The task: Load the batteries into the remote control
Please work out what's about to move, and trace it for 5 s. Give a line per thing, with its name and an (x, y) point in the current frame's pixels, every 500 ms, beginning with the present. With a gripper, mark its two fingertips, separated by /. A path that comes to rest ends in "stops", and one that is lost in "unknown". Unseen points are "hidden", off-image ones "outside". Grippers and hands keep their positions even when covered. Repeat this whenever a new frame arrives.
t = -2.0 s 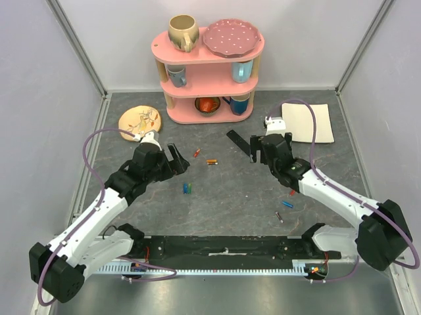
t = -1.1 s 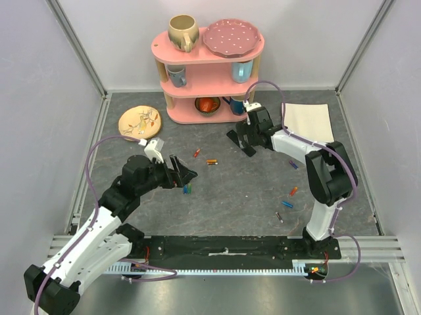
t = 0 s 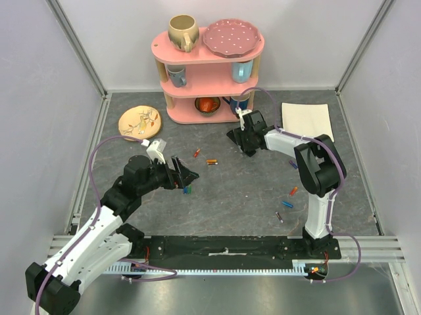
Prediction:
black remote control: (241, 143) (239, 148) (234, 169) (232, 181) (232, 184) (232, 184) (232, 184) (232, 184) (232, 184) (232, 184) (228, 185)
robot's left gripper: (183, 175)/(198, 175) (183, 175)/(197, 175) (180, 174)/(194, 173) (174, 176)/(188, 173) (173, 178)/(189, 174) (182, 182)/(199, 179) (215, 177)/(233, 176) (221, 176)/(239, 175) (222, 175)/(239, 175) (222, 175)/(235, 175) (226, 175)/(231, 176)
robot's right gripper: (241, 150)/(252, 146) (239, 154)/(247, 152) (232, 174)/(241, 174) (231, 187)/(240, 189) (227, 186)/(240, 188) (231, 176)/(252, 175) (248, 177)/(271, 175) (246, 180)/(268, 177) (247, 179)/(269, 176) (249, 178)/(271, 175) (251, 179)/(274, 176)

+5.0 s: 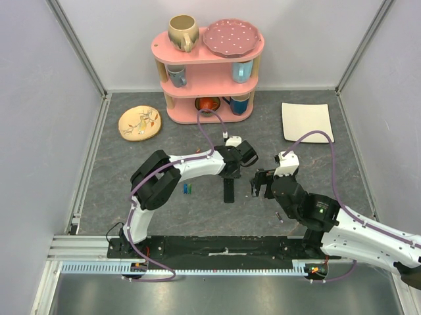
black remote control: (229, 184) (219, 191) (207, 177) (198, 173) (203, 173) (203, 172) (203, 172) (207, 173) (221, 166) (218, 172) (217, 175)
robot's left gripper: (225, 175)/(232, 176) (216, 180)/(224, 181) (204, 163)/(208, 163) (193, 157)/(194, 159) (201, 157)/(201, 159) (201, 156)/(201, 158) (201, 155)/(200, 158) (199, 156)/(200, 160) (192, 154)/(200, 157) (204, 163)/(215, 166) (210, 167)/(221, 167)
robot's right gripper: (251, 179)/(274, 176) (251, 173)/(273, 171) (228, 172)/(246, 168) (214, 177)/(222, 172) (206, 189)/(212, 180) (201, 191)/(207, 182) (201, 188)/(203, 183) (207, 193)/(209, 187) (223, 182)/(230, 175) (224, 185)/(231, 177) (218, 186)/(226, 179)

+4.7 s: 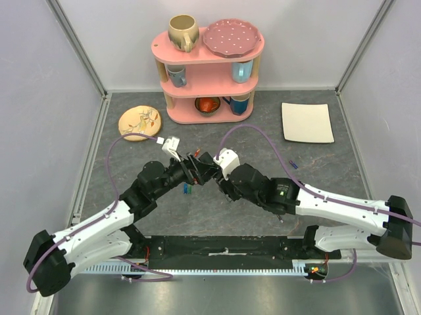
black remote control: (217, 175) (216, 175) (212, 174) (207, 173) (202, 172) (198, 172) (194, 173) stops
robot's left gripper: (207, 164)/(219, 166) (212, 166)/(222, 167) (217, 165)/(220, 165) (214, 166)/(215, 165) (198, 164)/(199, 164) stops
robot's right gripper: (220, 186)/(227, 179) (217, 186)/(225, 179) (217, 186)/(225, 179) (212, 189)/(230, 174) (219, 187)/(237, 178) (209, 182)/(222, 181) (202, 183)/(212, 181) (201, 180)/(210, 180) (201, 179)/(209, 179) stops

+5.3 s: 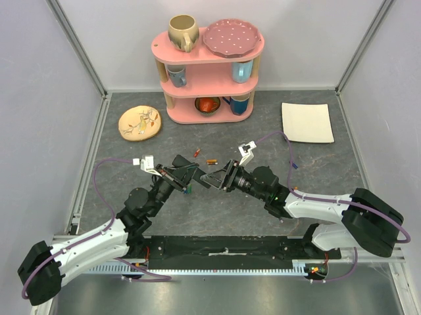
black remote control: (193, 172) (192, 171) (193, 173) (194, 175) (201, 176) (208, 179) (209, 180) (209, 179) (209, 179) stops
black battery cover: (205, 181) (205, 180) (205, 182) (207, 184) (212, 188) (216, 192) stops
robot's left gripper: (196, 163)/(197, 163) (195, 162)/(196, 163) (195, 164)/(196, 164) (197, 166)/(198, 166) (204, 169)/(205, 168) (213, 172)/(213, 171) (214, 172)/(214, 172) (214, 171)/(214, 170) (214, 170)/(214, 170) (213, 169)/(213, 168) (212, 168)/(212, 167)
robot's right gripper: (202, 177)/(206, 177) (201, 177)/(206, 177) (201, 176)/(209, 177) (214, 171)/(228, 166) (222, 185)/(239, 172) (218, 192)/(235, 178) (213, 196)/(230, 182) (212, 198)/(227, 186) (214, 197)/(225, 188) (215, 194)/(224, 187) (216, 193)/(225, 186)

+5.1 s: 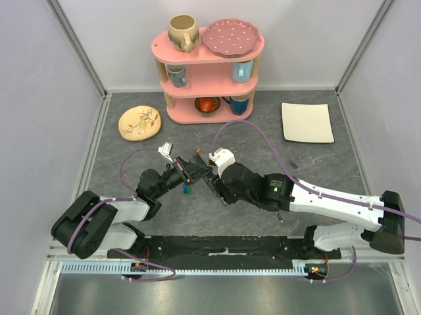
black remote control: (207, 176) (200, 178) (195, 185) (195, 189) (195, 190) (195, 190) (195, 190) (193, 189) stops
black battery cover: (218, 193) hidden (265, 187) (265, 187) (265, 187) (263, 185) (258, 179) stops
robot's left gripper: (212, 168)/(212, 167) (204, 171)/(205, 171) (201, 179)/(201, 179) (201, 182)/(201, 182) (201, 183)/(201, 183) (200, 183)/(201, 183) (200, 183)/(200, 183) (198, 182)/(199, 182) (194, 181)/(195, 181) (200, 187)/(200, 187) (199, 185)/(198, 186)
robot's right gripper: (216, 193)/(225, 186) (239, 175)/(249, 171) (253, 171)/(262, 169) (255, 179)/(268, 177) (258, 188)/(271, 186) (259, 186)/(268, 185) (252, 179)/(266, 178) (256, 166)/(278, 165) (239, 169)/(257, 165) (224, 171)/(241, 165) (222, 166)/(239, 161)

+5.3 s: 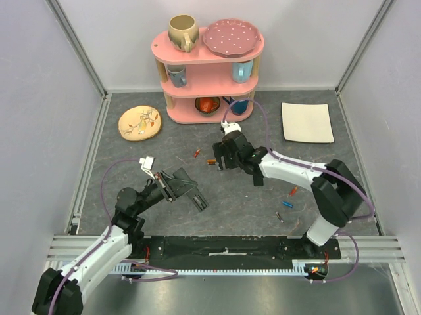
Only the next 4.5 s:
orange battery: (212, 161) (212, 161) hidden hidden hidden hidden hidden hidden (218, 150) hidden
black and copper battery: (212, 163) (212, 163) hidden hidden hidden hidden (202, 159) stops
robot's right gripper: (218, 163)/(235, 158) (210, 165)/(227, 161) (208, 166)/(224, 163) (207, 164)/(220, 162) (207, 164)/(220, 162) (209, 163)/(219, 162) (210, 163)/(218, 162) (212, 165)/(224, 163) (214, 140)/(226, 137) (215, 147)/(223, 144)

